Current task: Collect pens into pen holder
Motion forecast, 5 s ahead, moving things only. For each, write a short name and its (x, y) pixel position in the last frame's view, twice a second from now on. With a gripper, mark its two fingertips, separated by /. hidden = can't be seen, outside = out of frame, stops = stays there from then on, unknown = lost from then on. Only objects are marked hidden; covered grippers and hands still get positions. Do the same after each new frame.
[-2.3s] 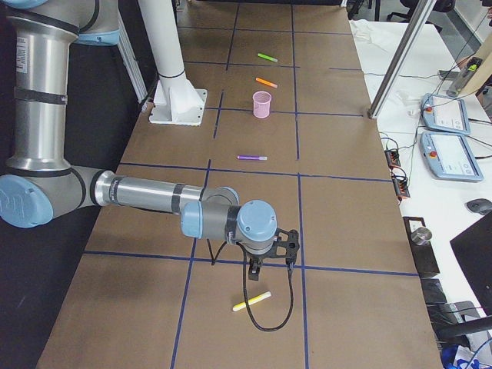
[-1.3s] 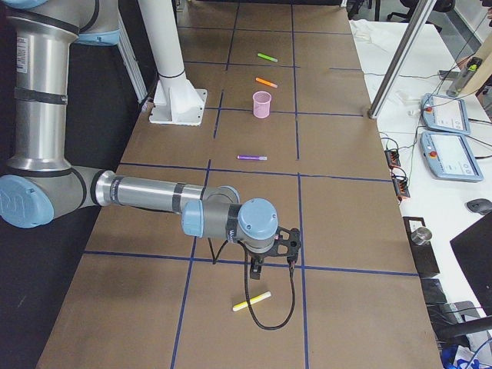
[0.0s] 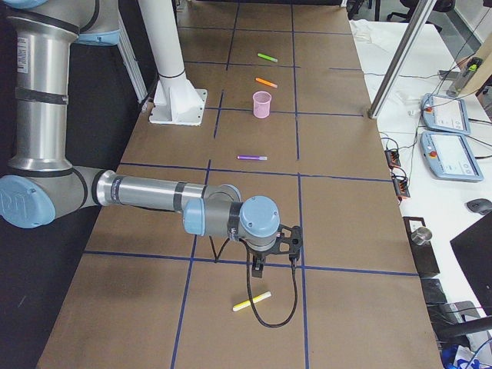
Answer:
robot's left gripper: outside/(279, 2) (287, 15)/(283, 21) (285, 33)/(280, 39) (281, 44)/(276, 52) (277, 50)/(273, 58) (277, 54)/(272, 62) (276, 56)/(271, 63) (275, 58)/(272, 63) (275, 58)/(272, 63) stops
robot's right gripper: (264, 239)/(260, 267) (273, 230)/(271, 259) (275, 230)/(273, 258) stops

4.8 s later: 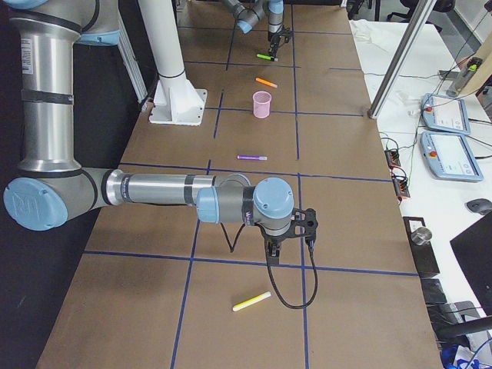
green highlighter pen: (268, 58) (269, 53) (271, 48) (276, 43) (281, 38) (280, 49) (276, 68) (273, 83) (269, 90) (266, 98) (264, 103)
robot's left gripper: (273, 60)/(271, 62) (271, 60)/(270, 61) (273, 54)/(272, 55) (284, 44)/(283, 45) (291, 34)/(289, 35) (276, 49)/(274, 49) (277, 67)/(275, 68) (279, 78)/(277, 79) (278, 83)/(276, 84) (278, 86)/(274, 87) (278, 80)/(268, 84)

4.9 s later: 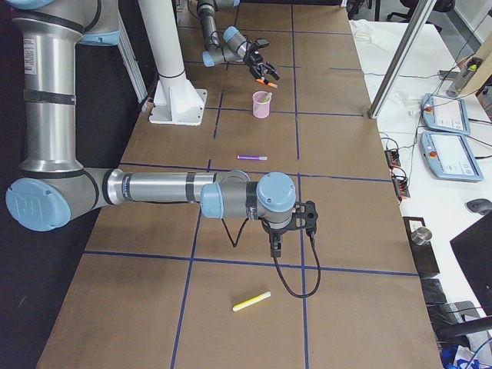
robot's left gripper: (278, 82)/(269, 86) (280, 76)/(270, 79) (292, 69)/(283, 74) (297, 64)/(290, 70) stops
robot's right gripper: (276, 221)/(276, 249) (272, 229)/(274, 257) (267, 252)/(272, 280) (260, 276)/(267, 304) (256, 284)/(264, 311) (257, 284)/(266, 310) (258, 284)/(269, 310) (259, 287)/(270, 311) (262, 284)/(272, 308) (264, 285)/(271, 303) (267, 291)/(268, 295)

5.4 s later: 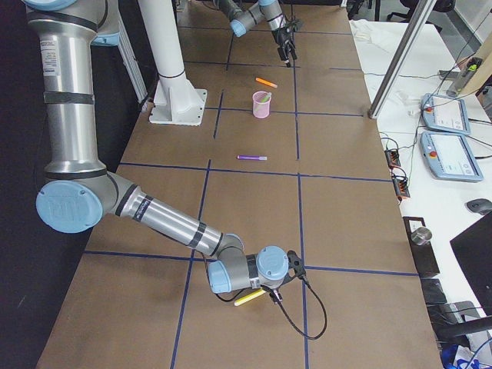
yellow highlighter pen: (253, 296) (265, 277) (278, 257) (290, 213) (294, 164) (282, 131) (270, 97) (265, 83) (264, 79) (271, 85) (272, 88)
robot's left gripper: (295, 62)/(289, 69) (295, 62)/(289, 69) (293, 64)/(288, 71) (288, 67)/(283, 74) (285, 69)/(280, 77) stops
robot's right gripper: (268, 285)/(270, 288) (276, 271)/(278, 274) (295, 246)/(296, 249) (312, 198)/(313, 201) (315, 141)/(315, 144) (304, 103)/(304, 106) (289, 85)/(289, 88) (271, 76)/(272, 79) (274, 71)/(274, 73) (280, 75)/(280, 77) (282, 81)/(282, 83)

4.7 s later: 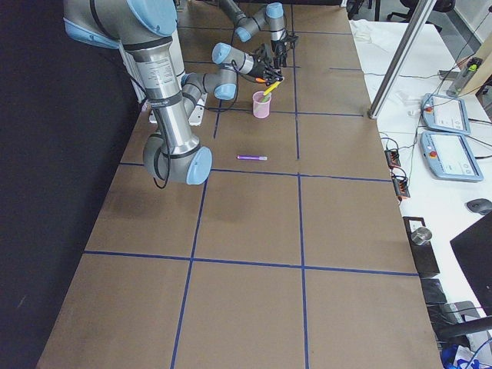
yellow highlighter pen: (273, 87) (271, 89) (270, 91) (268, 93) (266, 96) (264, 100) stops
robot's left gripper: (284, 69)/(279, 77) (284, 69)/(279, 77) (284, 69)/(279, 76) (285, 69)/(280, 76) (285, 69)/(281, 76) (285, 69)/(281, 76) (281, 70)/(277, 77) (278, 72)/(274, 80) (274, 79)/(269, 87) (272, 82)/(267, 90) (271, 84)/(267, 90)
robot's right gripper: (281, 77)/(282, 80) (282, 81)/(282, 83) (281, 82)/(281, 84) (277, 84)/(277, 86) (274, 87)/(275, 89) (270, 79)/(273, 91) (274, 75)/(277, 91) (283, 95)/(284, 110) (287, 107)/(285, 122) stops

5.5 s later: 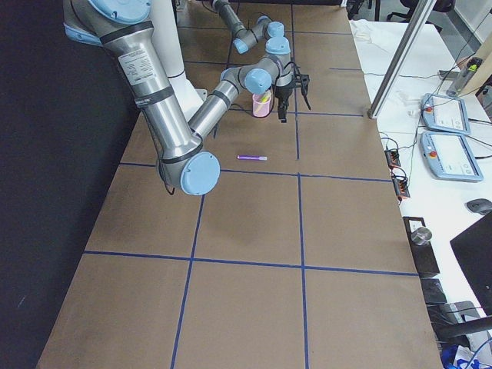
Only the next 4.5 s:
robot's left gripper: (271, 84)/(268, 90) (270, 86)/(269, 89) (270, 83)/(269, 84) (275, 74)/(274, 75) (285, 64)/(283, 64) (282, 62)/(280, 62) (274, 75)/(272, 74) (276, 81)/(275, 81) (279, 88)/(277, 88) (275, 92)/(274, 92)
robot's right gripper: (286, 107)/(284, 122) (286, 108)/(284, 123) (286, 108)/(284, 123) (281, 114)/(279, 129) (272, 130)/(271, 145) (272, 138)/(271, 154) stops

